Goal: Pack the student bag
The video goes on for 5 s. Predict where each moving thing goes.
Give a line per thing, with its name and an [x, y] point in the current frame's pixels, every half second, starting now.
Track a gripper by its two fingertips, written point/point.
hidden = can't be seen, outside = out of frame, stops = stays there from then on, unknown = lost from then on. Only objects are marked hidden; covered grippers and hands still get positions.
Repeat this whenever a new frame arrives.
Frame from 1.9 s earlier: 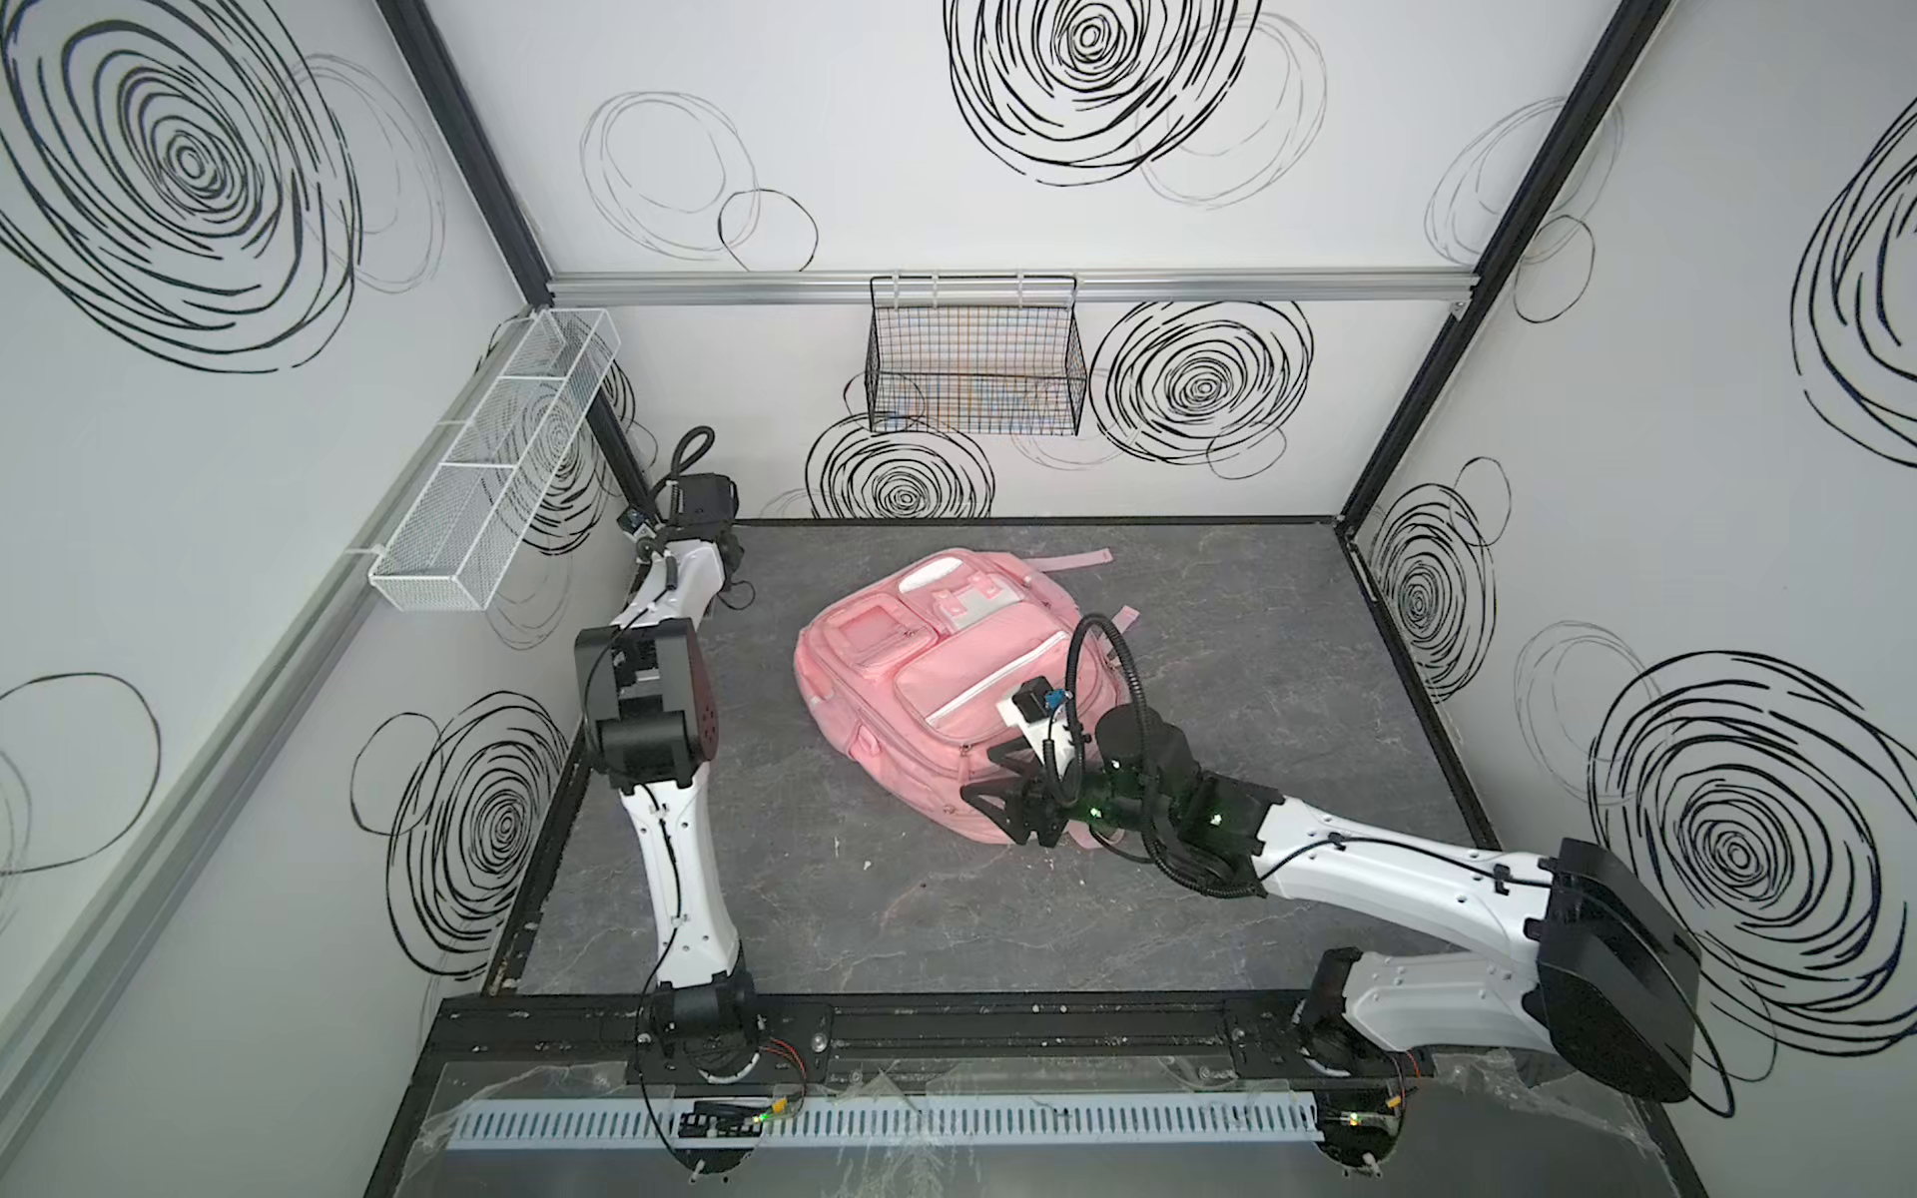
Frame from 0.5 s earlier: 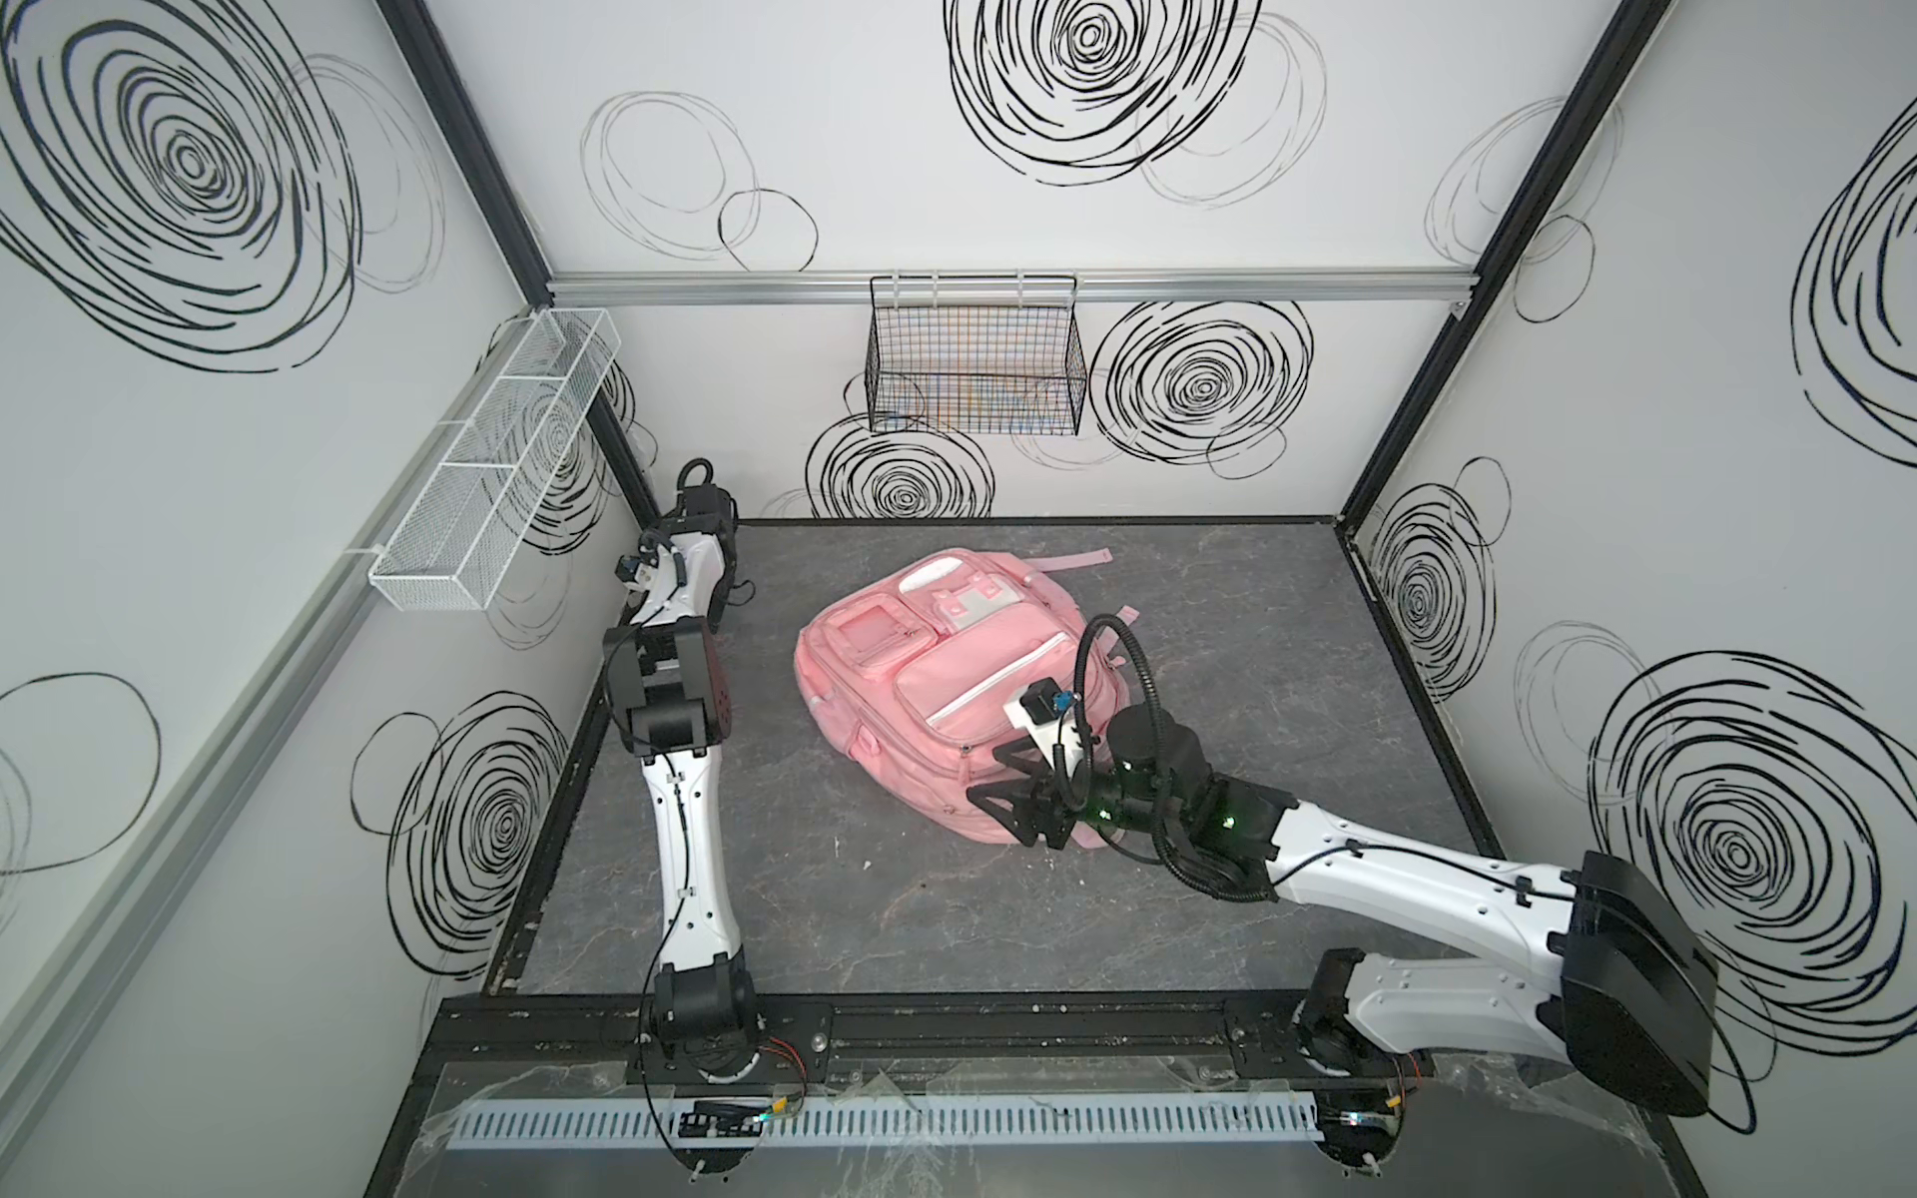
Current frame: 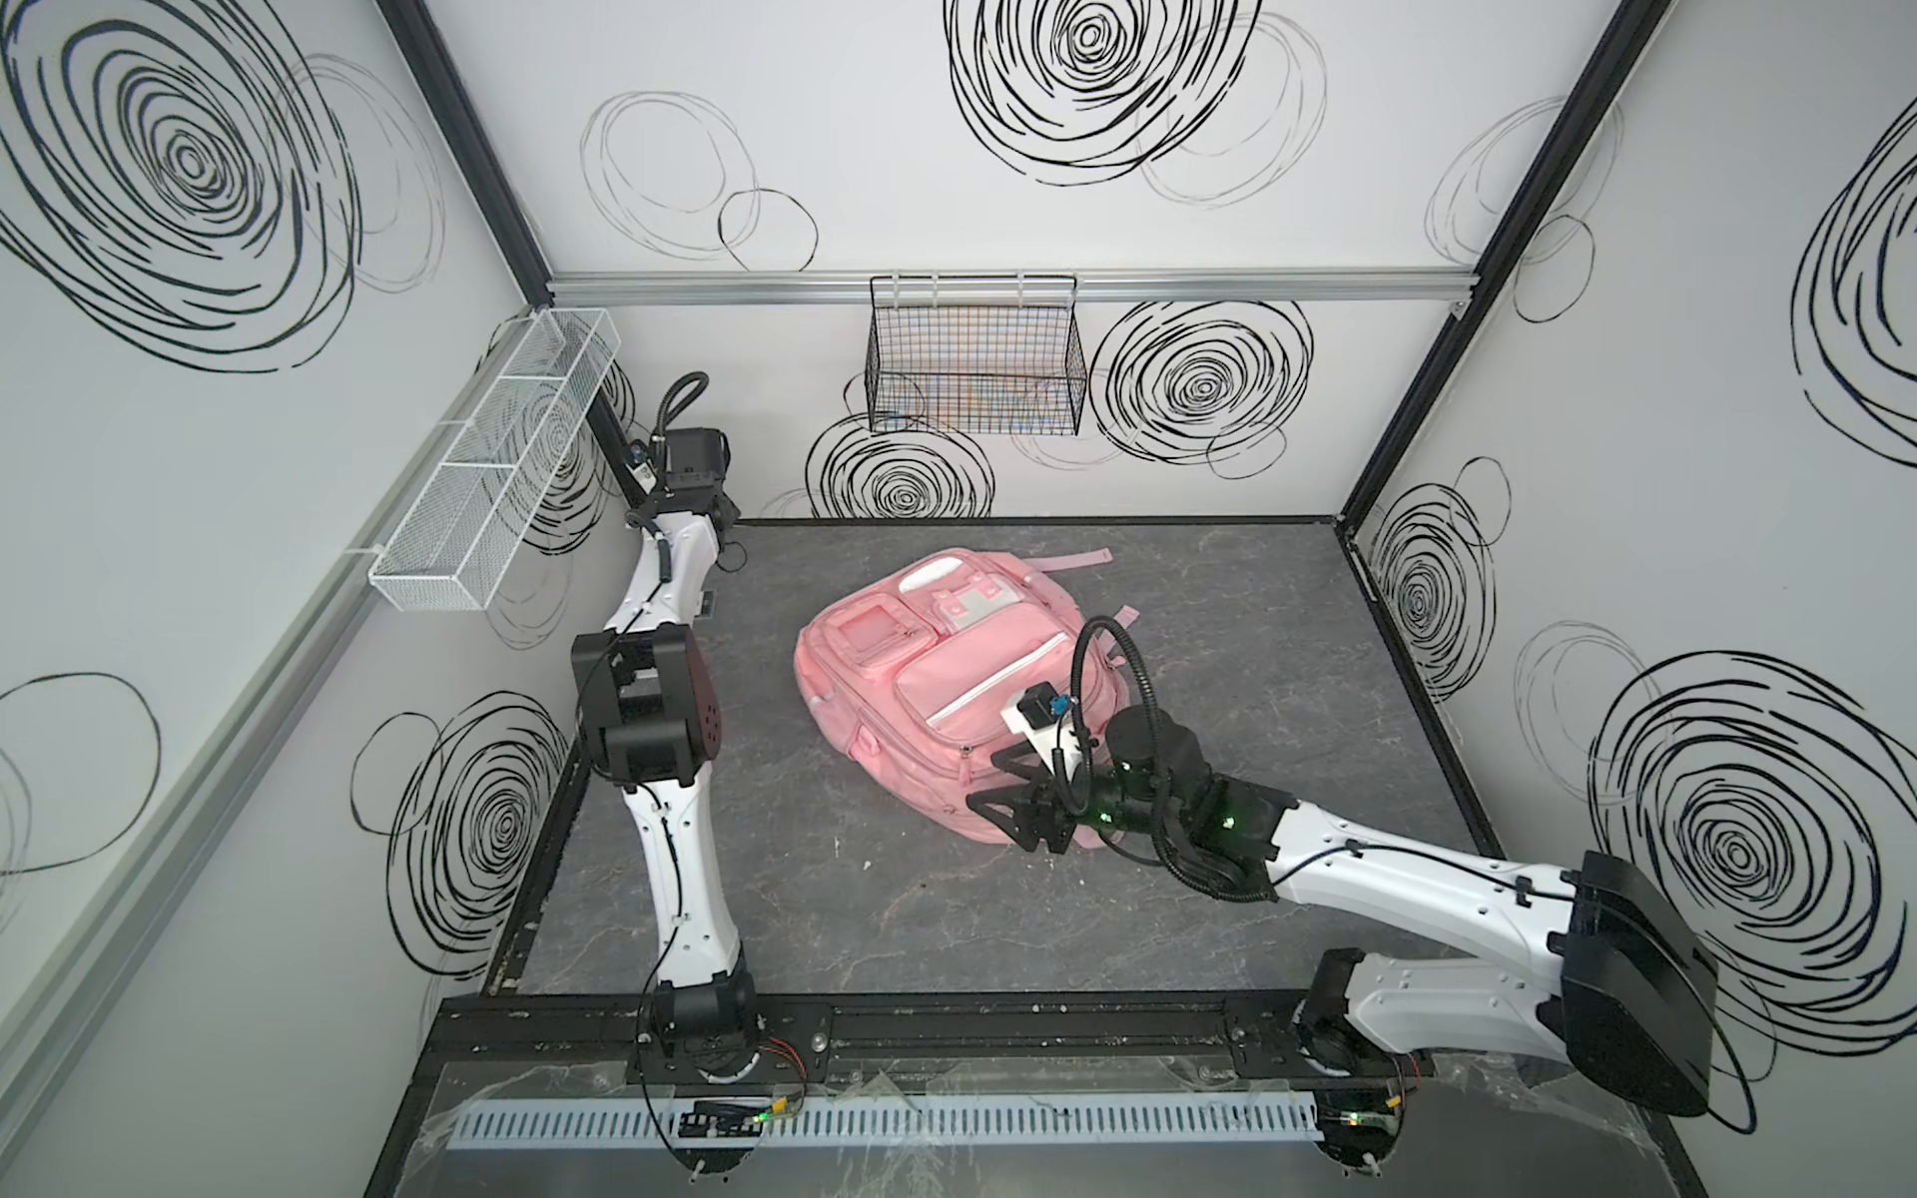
robot's left gripper: [669, 535]/[701, 510] [622, 582]/[659, 574] [597, 622]/[633, 615] [599, 599]/[630, 591] [631, 597]/[662, 589] [658, 603]/[689, 594] [671, 599]/[705, 591] [685, 604]/[708, 599] [680, 598]/[714, 588] [623, 595]/[668, 576] [654, 609]/[706, 595]

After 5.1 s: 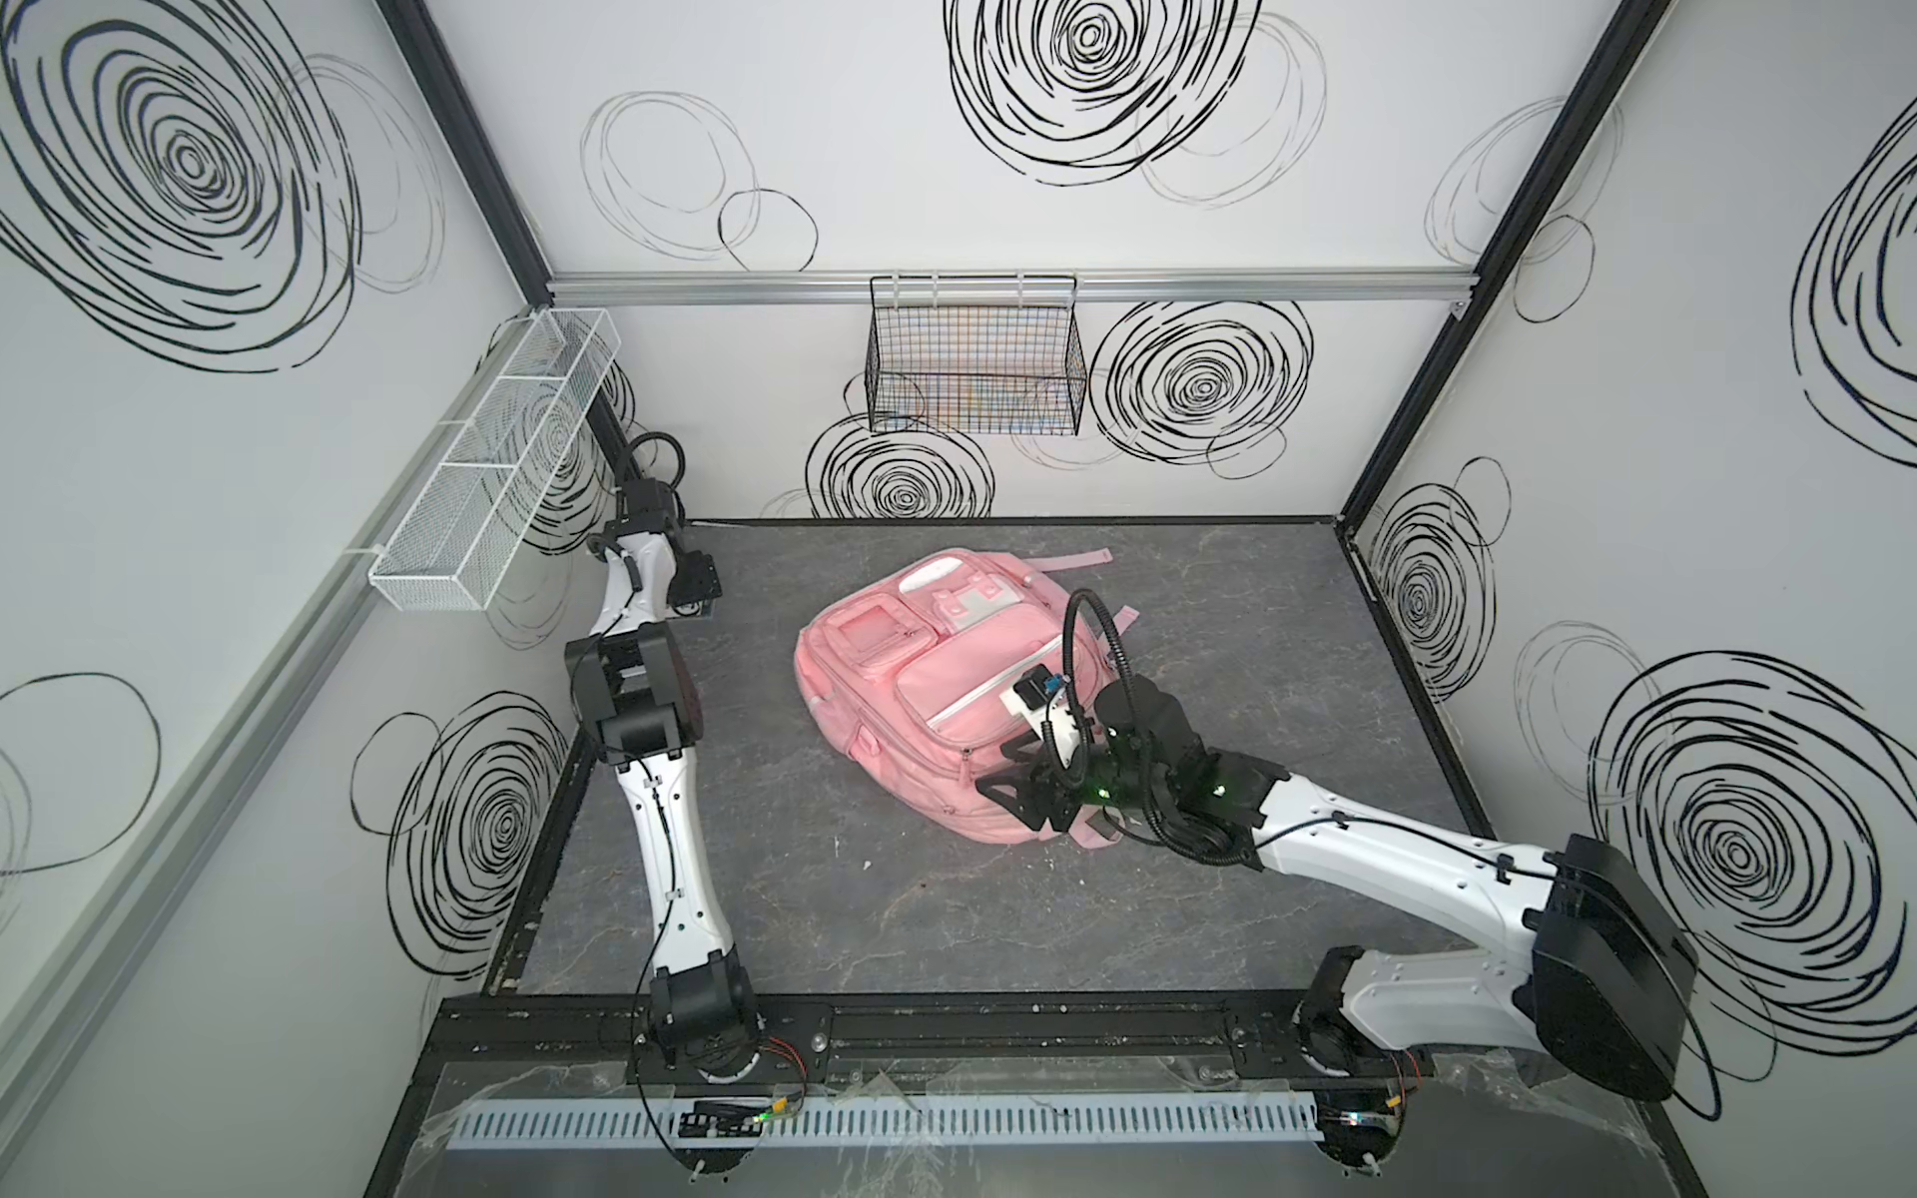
small clear case with white label: [680, 605] [680, 605] [680, 605] [714, 610] [743, 609] [758, 622] [773, 631] [781, 640] [766, 642] [794, 635] [915, 635]
robot's left gripper: [656, 607]/[706, 593] [638, 617]/[682, 600] [677, 599]/[716, 575] [721, 608]/[753, 570] [728, 610]/[761, 573] [744, 616]/[782, 583] [755, 634]/[803, 608] [764, 632]/[814, 617] [761, 648]/[795, 636] [735, 579]/[772, 564] [995, 598]/[1040, 610]
robot's right gripper: [975, 789]/[996, 756] [980, 785]/[1002, 753] [983, 774]/[1006, 744] [986, 771]/[1009, 741] [990, 770]/[1013, 739] [992, 772]/[1015, 740] [992, 774]/[1013, 742] [993, 775]/[1014, 743] [1003, 776]/[1025, 741] [1081, 690]/[1112, 670] [1132, 636]/[1153, 643]

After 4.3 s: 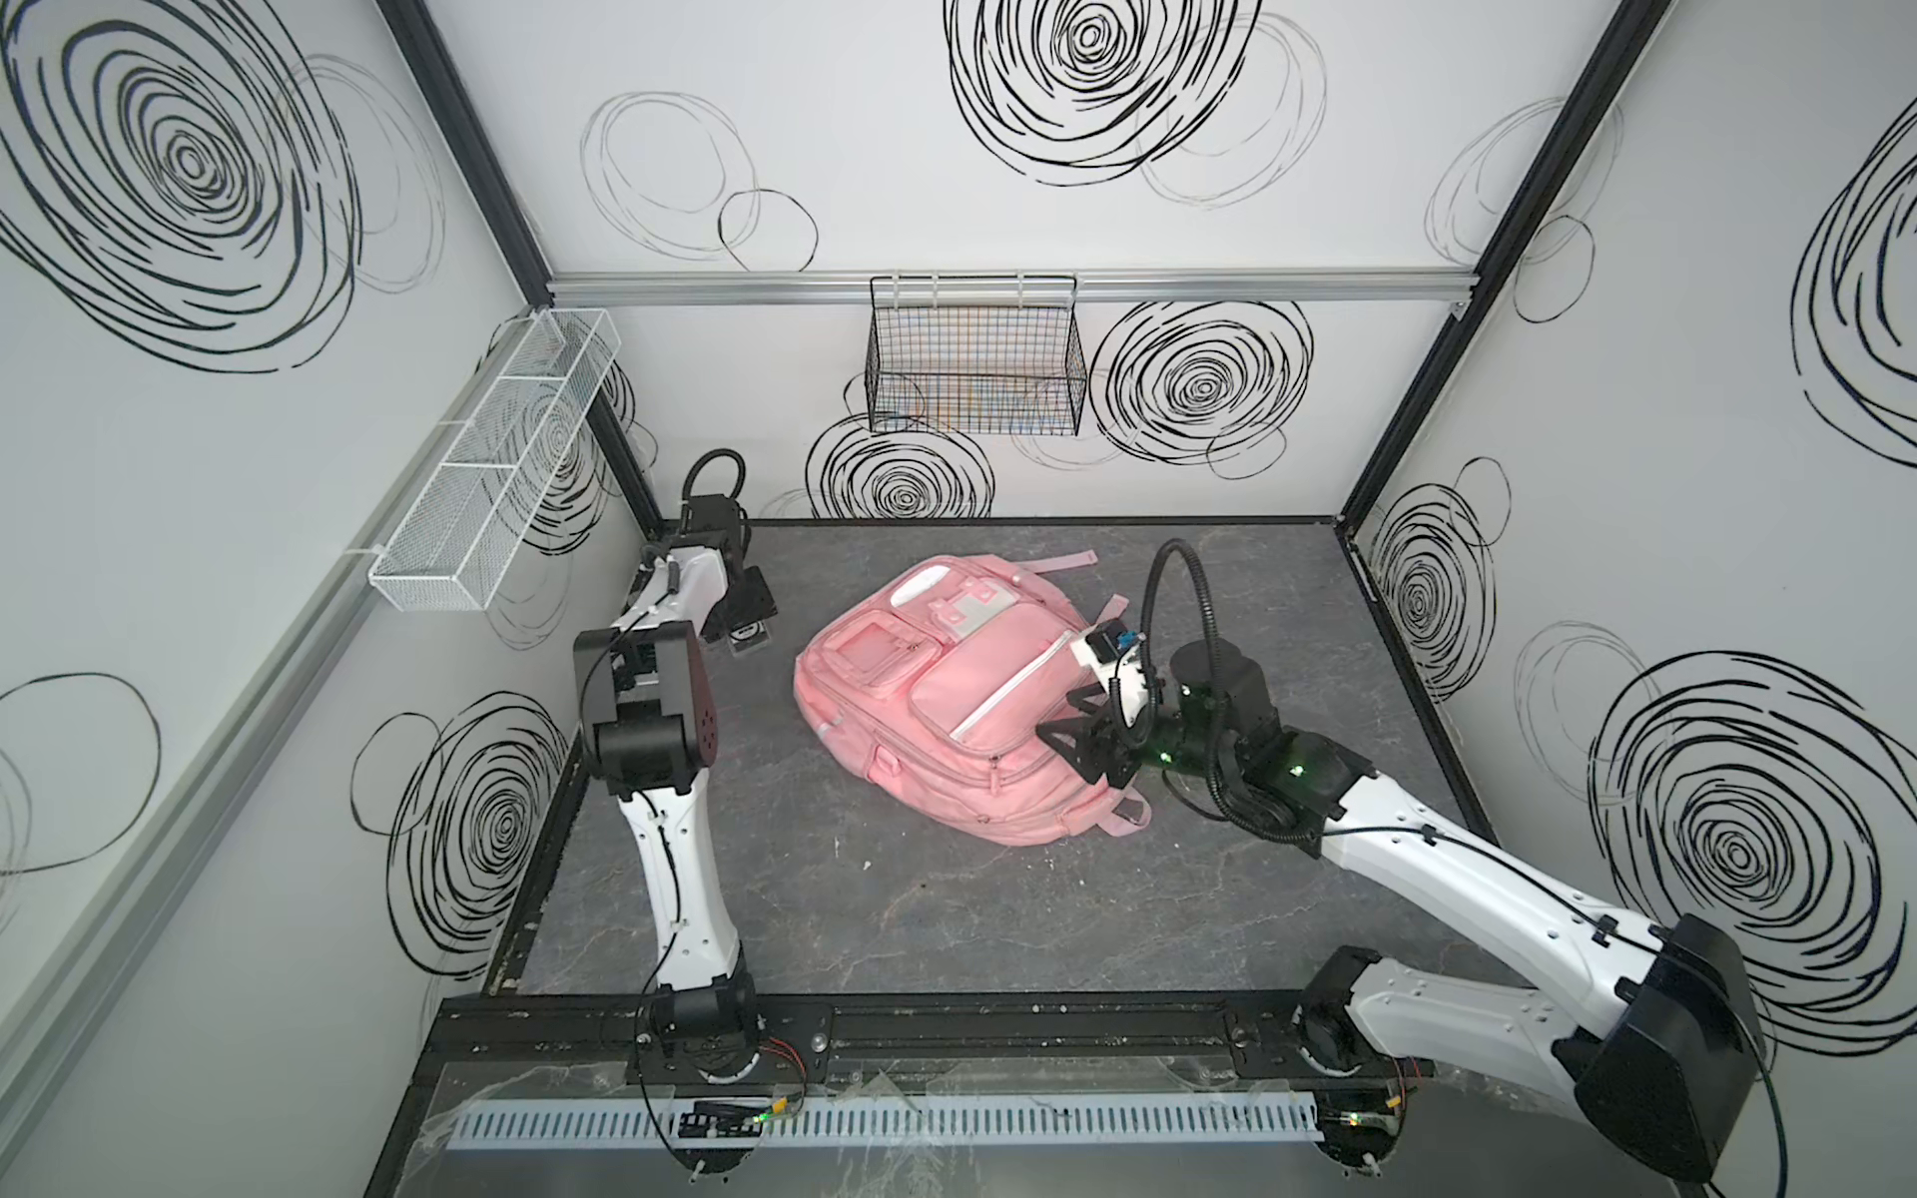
small clear case with white label: [746, 635] [867, 635] [987, 635] [1108, 635] [1111, 640] [1116, 641] [1223, 643] [1232, 654] [1228, 656] hidden hidden
robot's left gripper: [731, 627]/[765, 612] [880, 541]/[924, 539] [1055, 671]/[1097, 688] [1070, 656]/[1114, 657] [1081, 665]/[1124, 658] [1076, 654]/[1124, 647] [1047, 650]/[1095, 681] [1028, 692]/[1046, 706] [1031, 686]/[1041, 693] [1025, 660]/[1027, 661] [1028, 664]/[1030, 665]
robot's right gripper: [1035, 731]/[1062, 700] [1121, 647]/[1147, 645] [1166, 693]/[1179, 693] [1121, 722]/[1131, 711] [1080, 699]/[1099, 688] [1099, 677]/[1103, 675] [1244, 657]/[1248, 658] [1230, 671]/[1235, 672] [1227, 673]/[1232, 673] [1148, 688]/[1151, 689] [1067, 675]/[1068, 678]

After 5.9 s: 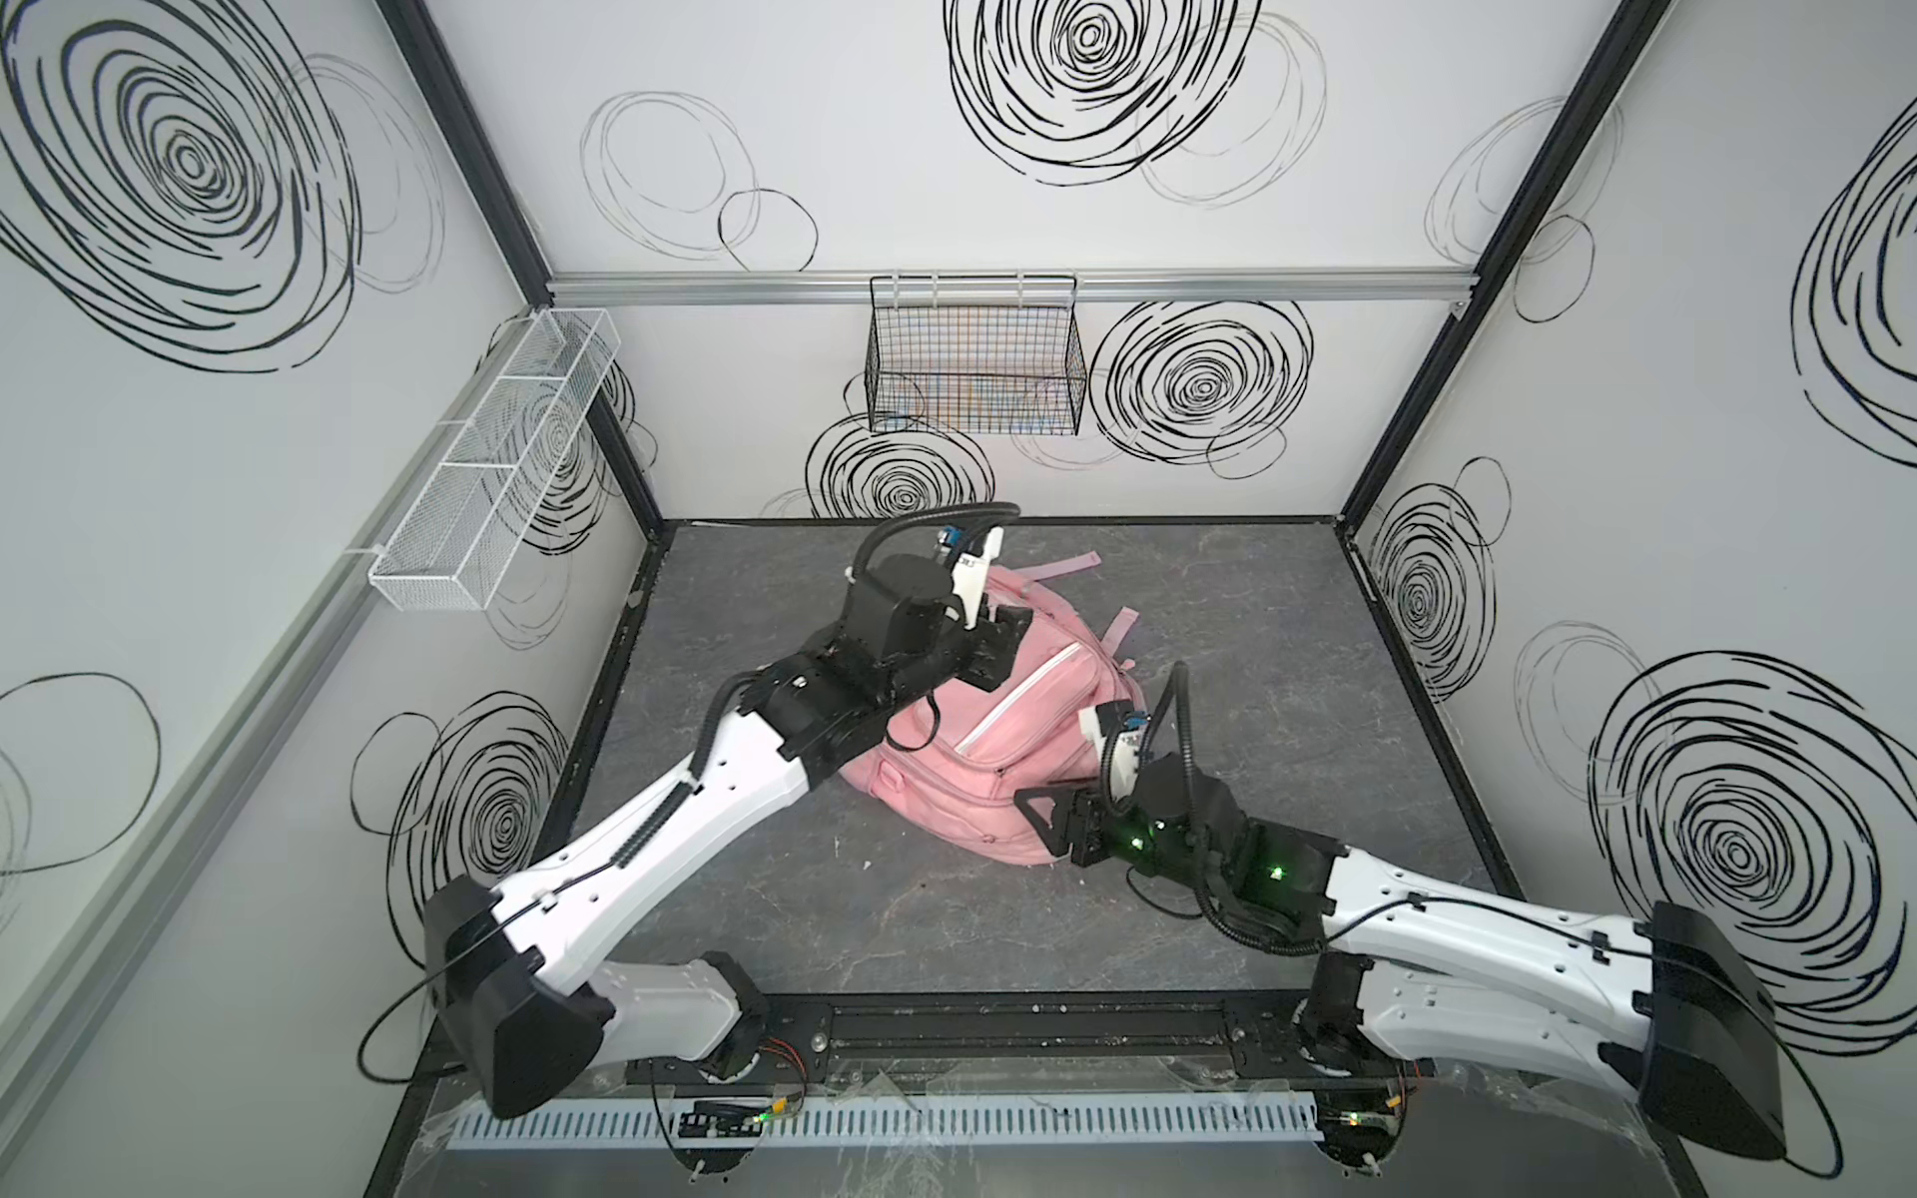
pink backpack: [986, 713] [986, 713] [983, 713] [977, 724] [977, 728] [988, 737] [963, 750] [958, 755] [961, 752] [973, 755] [955, 743]
robot's left gripper: [988, 599]/[1029, 614] [889, 630]/[932, 641] [897, 686]/[932, 716] [966, 751]/[978, 795] [998, 770]/[999, 773] [961, 759]/[963, 767] [1025, 737]/[1037, 793] [1015, 742]/[1027, 793] [1018, 756]/[1019, 760] [1014, 756]/[1014, 759] [981, 709]/[996, 751]
robot's right gripper: [1013, 799]/[1042, 791] [984, 790]/[1003, 786] [983, 786]/[984, 786] [1000, 790]/[1001, 790] [1008, 785]/[1009, 785] [1106, 715]/[1107, 715] [1045, 754]/[1045, 754] [1044, 764]/[1045, 764] [1053, 762]/[1054, 762] [1083, 730]/[1083, 730] [1078, 677]/[1096, 677]

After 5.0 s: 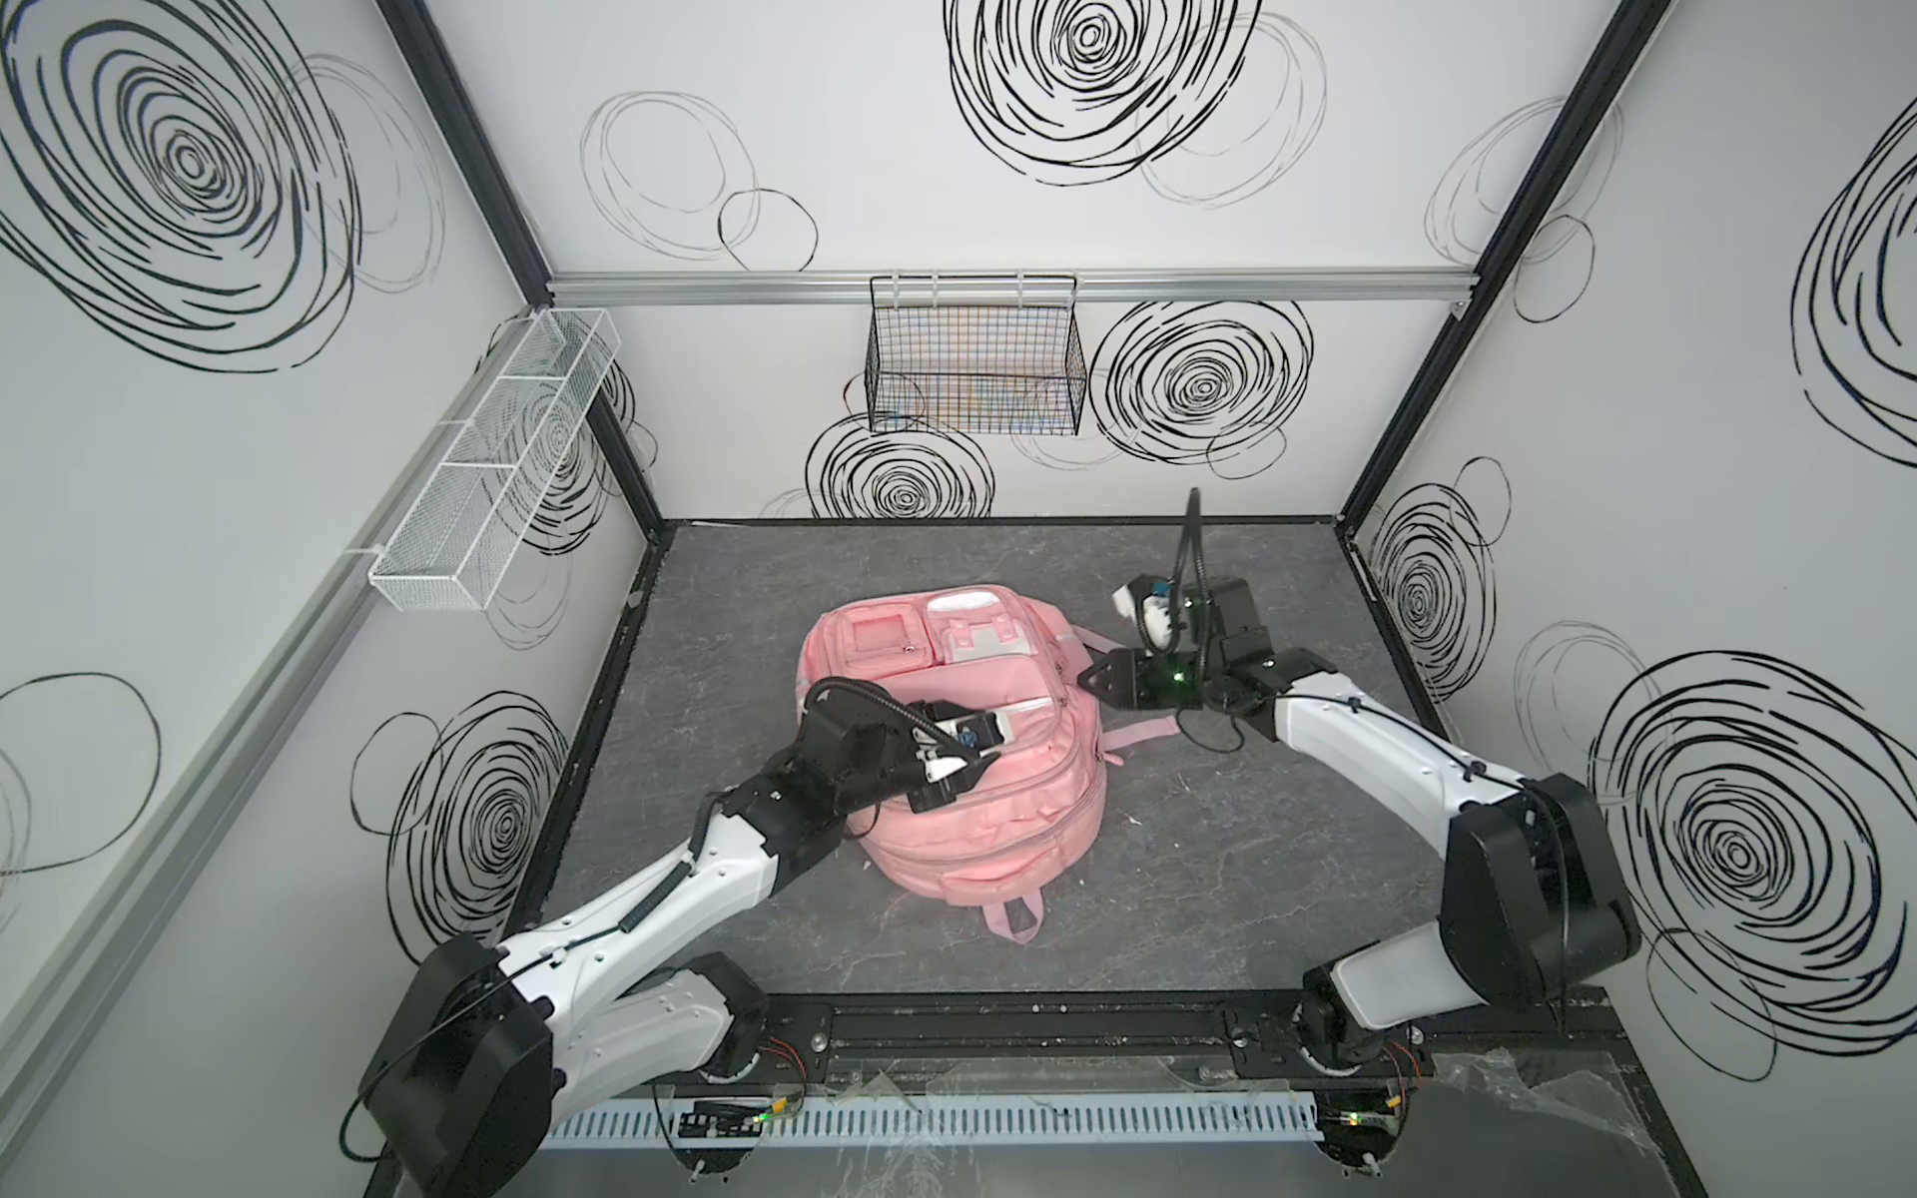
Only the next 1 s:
robot's left gripper: [981, 710]/[996, 751] [718, 647]/[801, 638] [738, 701]/[809, 698]
robot's right gripper: [1077, 677]/[1095, 677] [1279, 690]/[1328, 708] [1258, 680]/[1331, 694]

